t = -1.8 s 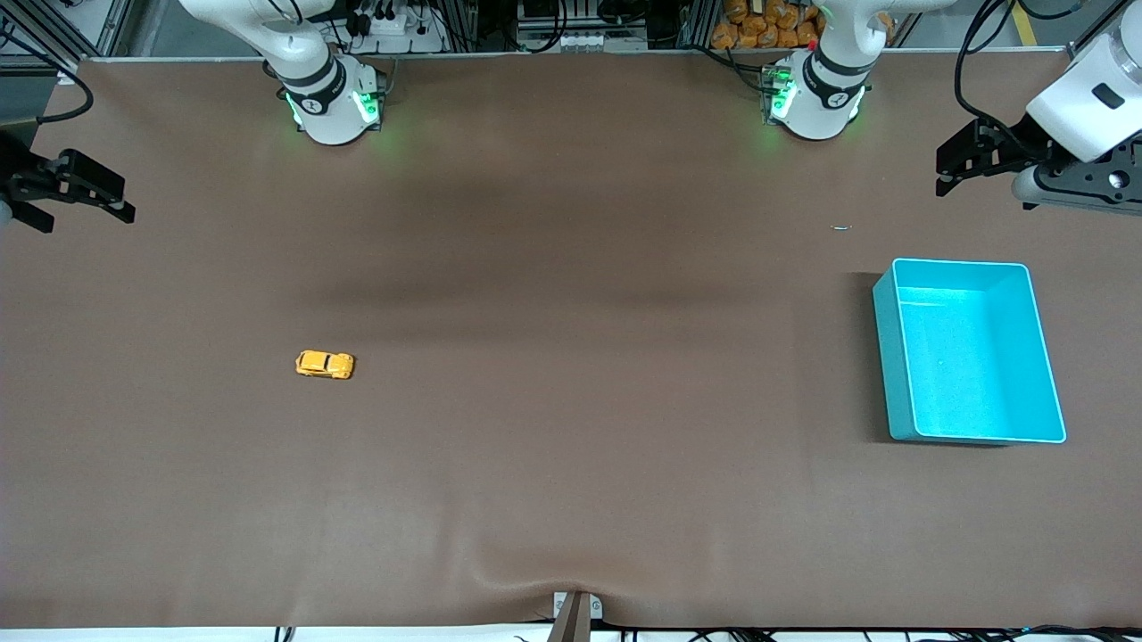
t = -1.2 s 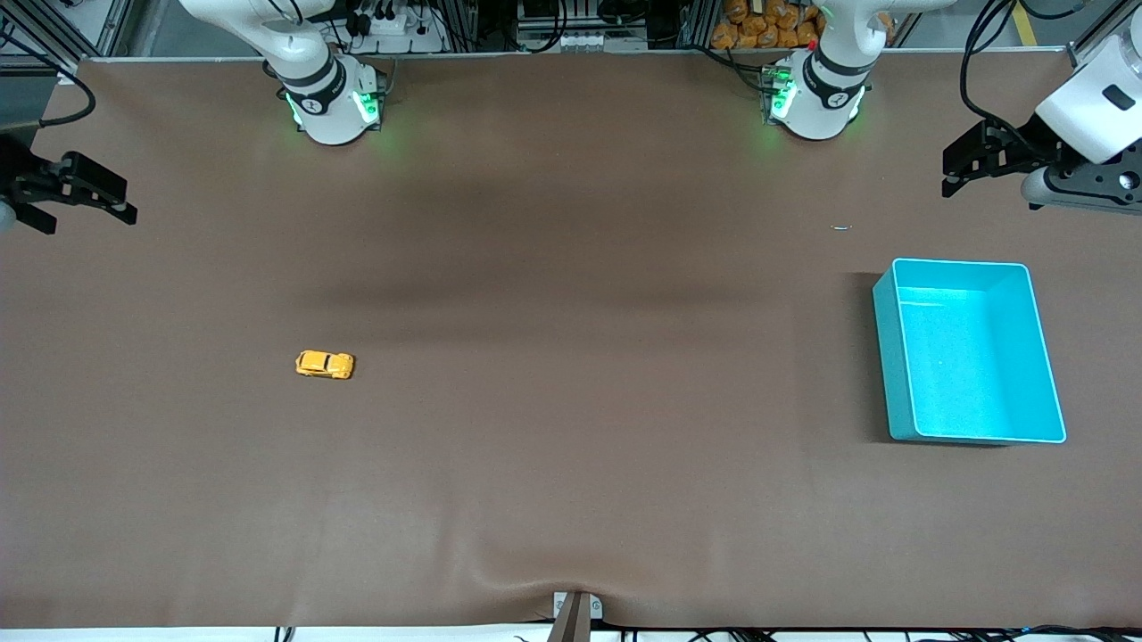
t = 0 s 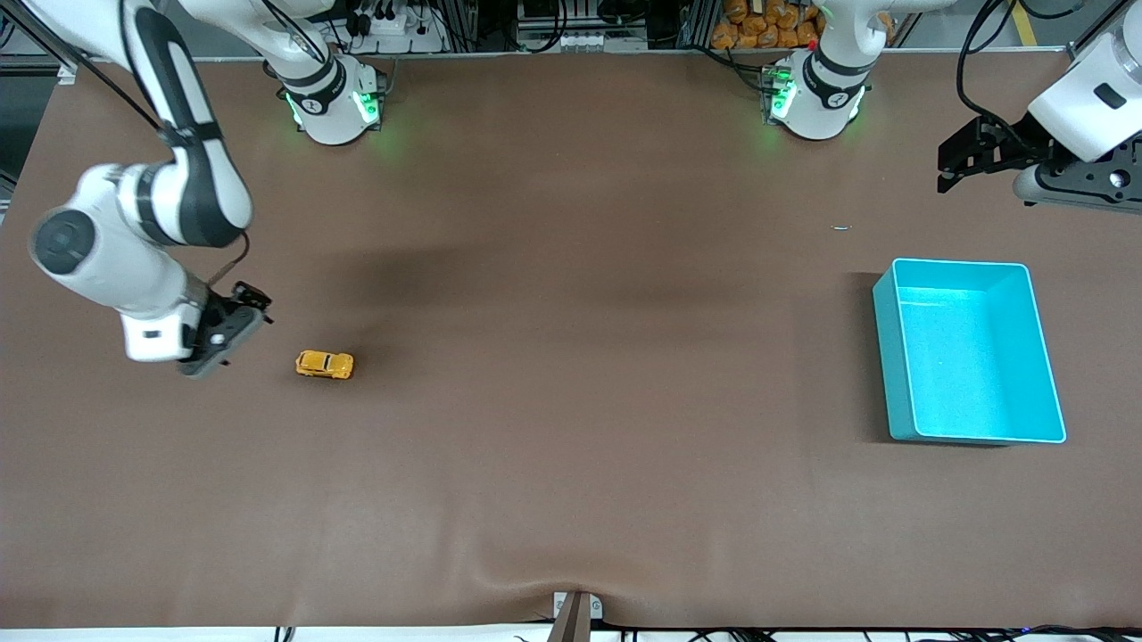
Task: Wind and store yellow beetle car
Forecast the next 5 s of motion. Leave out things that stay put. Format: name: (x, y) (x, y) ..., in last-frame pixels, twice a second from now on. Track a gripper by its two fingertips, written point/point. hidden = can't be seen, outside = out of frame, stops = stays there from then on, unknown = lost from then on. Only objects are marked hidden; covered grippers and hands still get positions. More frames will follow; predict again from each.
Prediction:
yellow toy beetle car: (325, 364) (325, 364) (325, 364) (325, 364) (325, 364) (325, 364) (319, 364) (308, 364) (295, 364) (283, 364) (269, 365)
robot's left gripper: (943, 187)/(1022, 199) (941, 187)/(1019, 198) (938, 192)/(1016, 201) (923, 210)/(997, 220) (899, 247)/(968, 254) (880, 261)/(947, 264) (853, 276)/(916, 265) (847, 283)/(907, 268) stops
robot's right gripper: (224, 359)/(265, 321) (276, 374)/(299, 329) (300, 384)/(317, 340) (315, 379)/(325, 344) (321, 372)/(325, 351) (324, 372)/(327, 352) (317, 373)/(320, 352) (304, 374)/(307, 353) (292, 374)/(295, 353) (278, 375)/(280, 354) (266, 376)/(268, 355)

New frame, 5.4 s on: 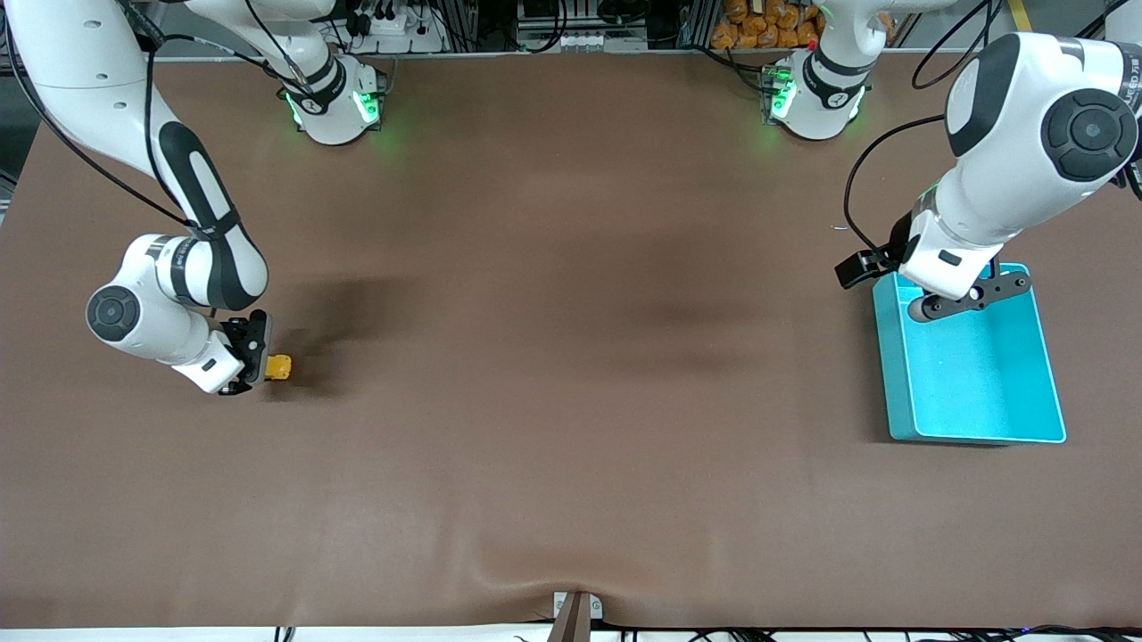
yellow toy beetle car: (262, 366) (257, 367) (255, 367) (352, 369) (572, 361) (769, 345) (821, 338) (848, 333) stops
robot's left gripper: (846, 282)/(904, 265) (846, 282)/(903, 265) (845, 282)/(903, 265) (845, 282)/(903, 265) (845, 282)/(903, 265) (845, 282)/(902, 265) (845, 281)/(902, 265) (844, 288)/(896, 261) (849, 305)/(881, 263) (848, 314)/(865, 267) (853, 314)/(860, 268)
robot's right gripper: (258, 377)/(261, 356) (252, 377)/(255, 356) (248, 384)/(253, 354) (221, 402)/(229, 356) (222, 400)/(229, 354) (221, 400)/(229, 354) (185, 406)/(207, 359) (91, 361)/(136, 316) (48, 297)/(109, 264) (37, 258)/(106, 243) (69, 245)/(138, 235)

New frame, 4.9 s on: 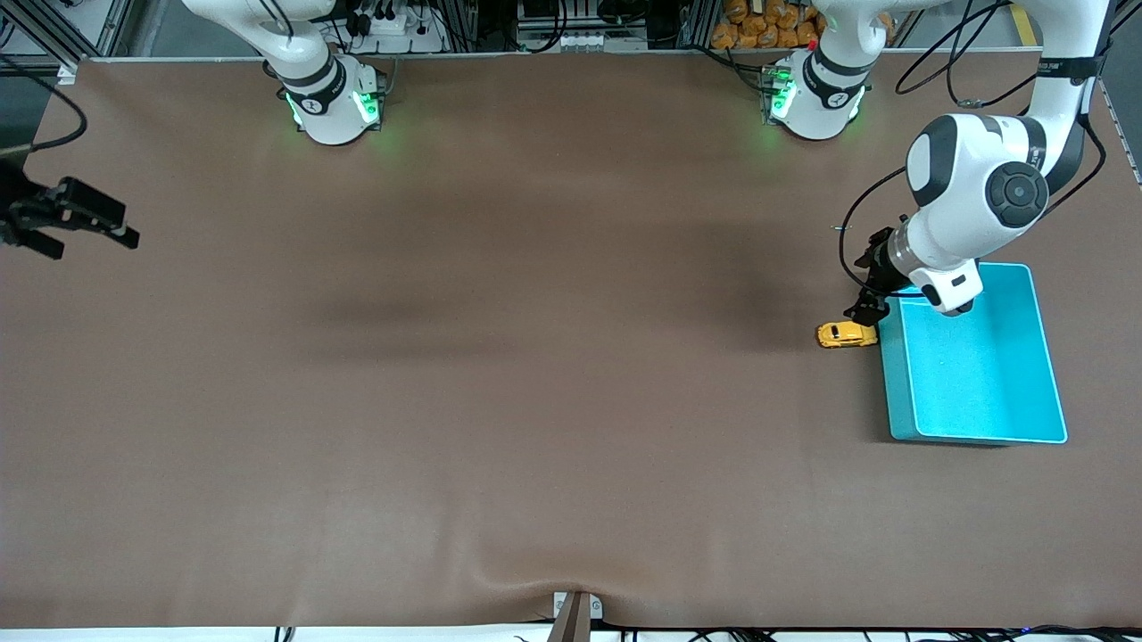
yellow toy beetle car: (848, 333) (848, 333) (848, 333) (848, 333) (848, 333) (847, 334) (844, 336) (842, 339) (866, 340) (913, 354) (955, 374)
robot's left gripper: (850, 314)/(858, 267) (875, 322)/(876, 276) (861, 329)/(861, 285) (853, 339)/(849, 297) (856, 348)/(850, 305) (851, 352)/(844, 313) (845, 349)/(840, 328) (844, 353)/(840, 330) (863, 349)/(864, 325) (923, 367)/(932, 344) (951, 386)/(967, 370)
robot's right gripper: (66, 251)/(135, 241) (71, 228)/(140, 219) (72, 228)/(141, 219) (68, 229)/(137, 220) stops

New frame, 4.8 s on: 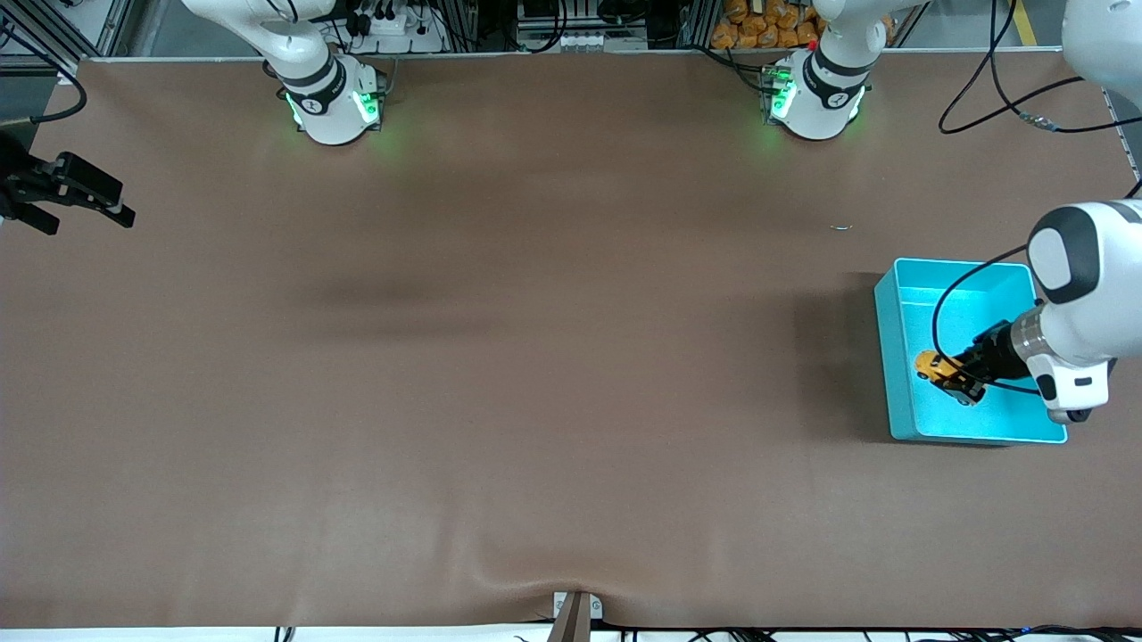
yellow toy beetle car: (944, 373) (968, 376) (982, 351) (976, 351) (969, 353) (962, 355) (955, 356) (948, 355) stops
robot's left gripper: (942, 386)/(954, 366) (955, 380)/(975, 367) (971, 350)/(996, 345) (953, 333)/(977, 333) (950, 340)/(974, 343) (949, 353)/(973, 353) (942, 352)/(965, 353) (937, 351)/(959, 352) (932, 352)/(955, 352) (933, 356)/(980, 357) (962, 361)/(1018, 364)

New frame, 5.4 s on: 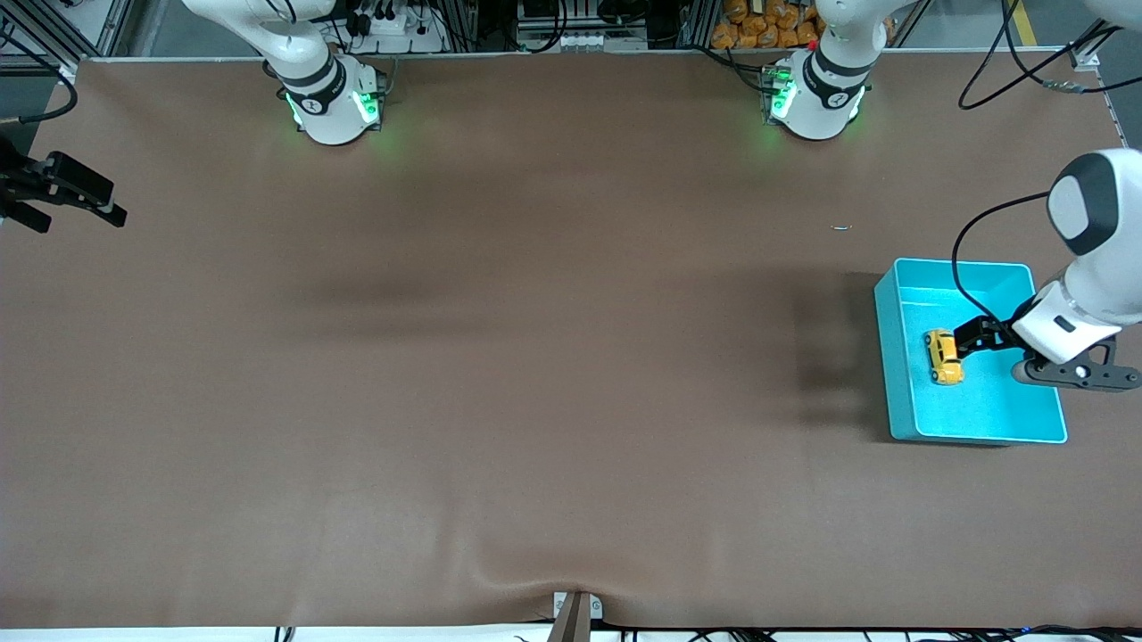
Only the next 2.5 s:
robot's left gripper: (961, 354)/(1024, 359) (950, 330)/(1019, 334) (940, 281)/(1013, 283) (941, 234)/(1017, 236) (954, 209)/(1032, 213) (942, 203)/(1019, 208)

